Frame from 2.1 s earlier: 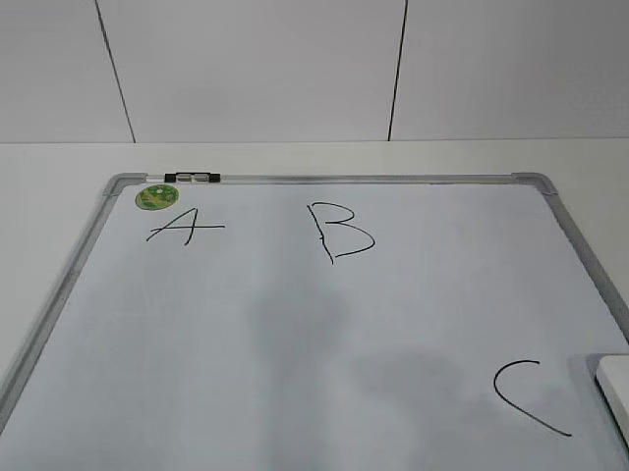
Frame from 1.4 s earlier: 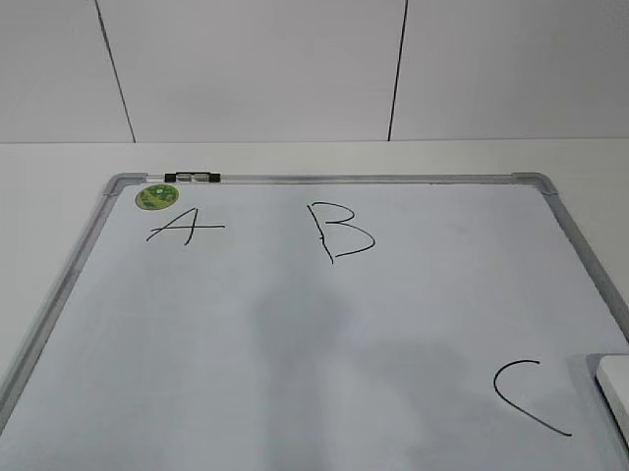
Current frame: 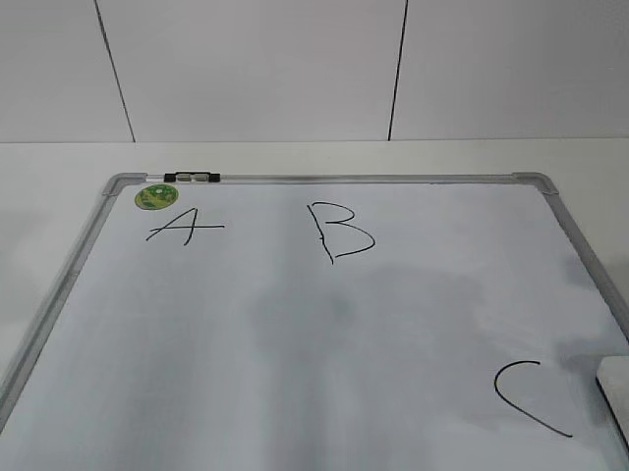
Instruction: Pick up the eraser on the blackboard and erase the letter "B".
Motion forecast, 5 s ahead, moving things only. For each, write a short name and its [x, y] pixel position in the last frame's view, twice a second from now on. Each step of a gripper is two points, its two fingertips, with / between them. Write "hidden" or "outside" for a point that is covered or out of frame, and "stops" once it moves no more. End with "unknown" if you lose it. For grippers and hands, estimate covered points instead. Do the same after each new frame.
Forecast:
robot's left gripper: outside outside outside [28, 237]/[56, 238] [73, 244]/[98, 247] [79, 253]/[100, 255] [81, 258]/[102, 261] [95, 264]/[99, 265] stops

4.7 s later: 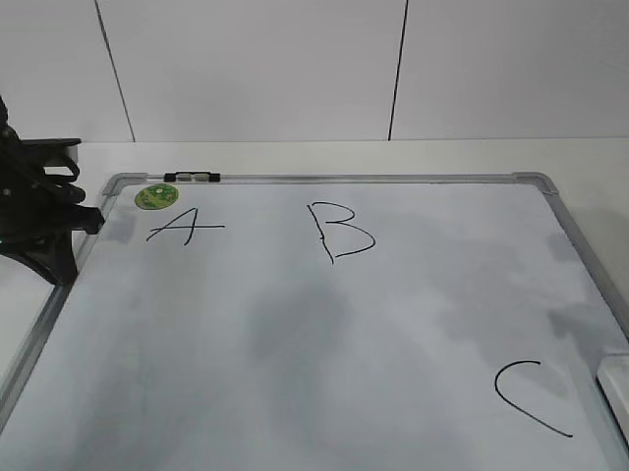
white eraser: [627, 408] [627, 408] [627, 408] [627, 408] [627, 408] [627, 408] [627, 405] [627, 374] [627, 303] [596, 241] [478, 207]
robot's right gripper: outside outside outside [626, 433]/outside [621, 445]/outside outside outside outside [624, 326]/outside [568, 244]/[627, 247] [434, 190]/[486, 185]

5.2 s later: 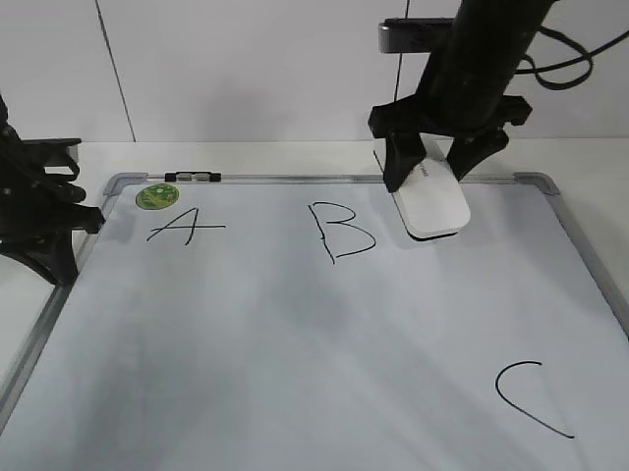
white eraser: [422, 190] [382, 193] [375, 216] [368, 230] [344, 240] [319, 251] [316, 250] [389, 216] [380, 216] [303, 221] [298, 219]
robot's right gripper: [392, 184]/[441, 179] [353, 183]/[398, 176] [348, 218]/[391, 210] [347, 226]/[389, 217] [343, 227]/[385, 219] [291, 249]/[334, 237] [288, 250]/[332, 239] [370, 217]/[413, 214] [356, 221]/[398, 213] [252, 227]/[294, 215] [271, 216]/[312, 207]

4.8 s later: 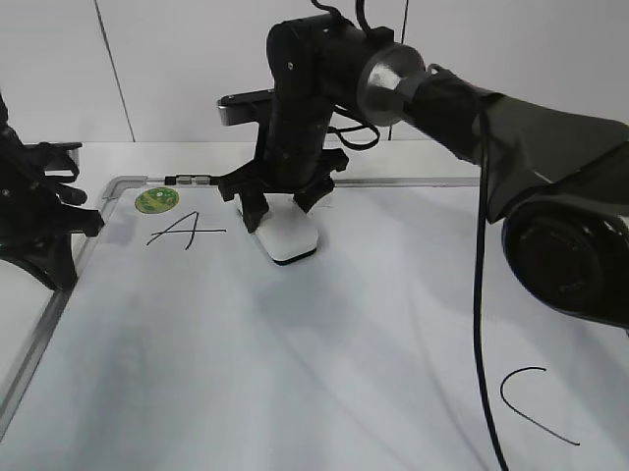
white eraser: [276, 225] [323, 214] [361, 207] [356, 219] [312, 242] [366, 219] [385, 178] [428, 172] [525, 195] [607, 220] [589, 239]
robot's right gripper: [252, 227]/[293, 214] [310, 203]/[350, 199] [352, 210]/[393, 205] [332, 220]/[373, 212] [279, 244]/[321, 232] [356, 214]/[396, 208] [359, 177]/[402, 172] [392, 165]/[439, 158] [521, 214]/[576, 211] [585, 221]/outside [556, 240]/[608, 242]

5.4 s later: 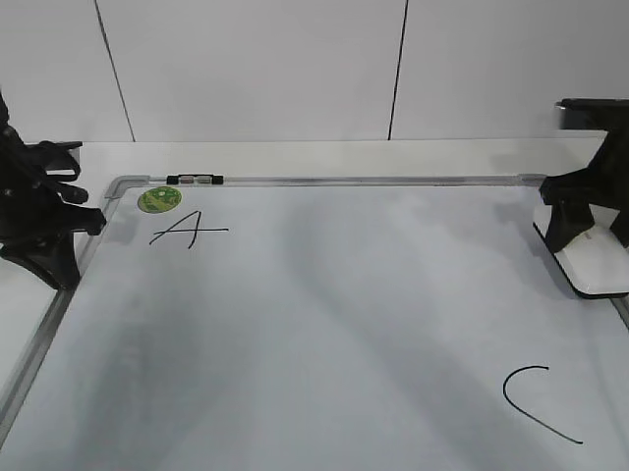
white eraser: [587, 247] [590, 277] [590, 279] [592, 282] [594, 285] stops
robot's left gripper: [97, 275]/[100, 275] [97, 275]/[100, 275] [97, 275]/[100, 275] [97, 275]/[100, 275] [98, 275]/[100, 275] [98, 275]/[101, 275] [98, 275]/[101, 275] [99, 275]/[101, 275] [97, 276]/[100, 276] [93, 279]/[95, 279] [83, 273]/[97, 273]
robot's right gripper: [555, 248]/[606, 247] [558, 283]/[609, 282] [559, 283]/[610, 282] [558, 286]/[613, 284] [561, 291]/[617, 290] [562, 298]/[622, 296] [565, 262]/outside [556, 206]/[614, 211] [583, 154]/outside [600, 137]/outside [599, 136]/outside

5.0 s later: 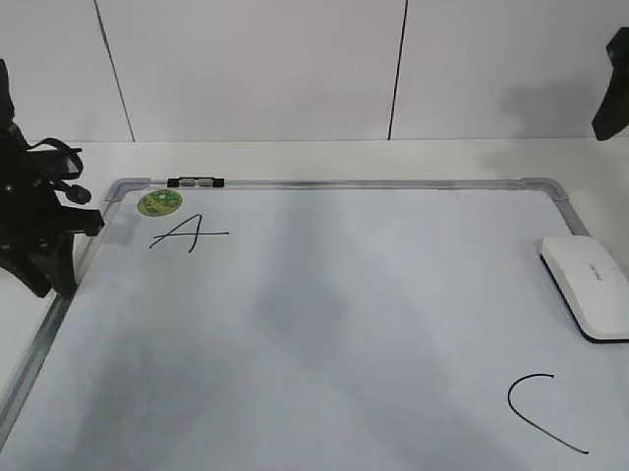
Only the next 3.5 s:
robot's left gripper: [80, 275]/[97, 275] [67, 218]/[90, 219] [19, 114]/[46, 114] outside outside outside stops
robot's right gripper: [599, 136]/outside [608, 117]/outside outside outside outside outside outside outside

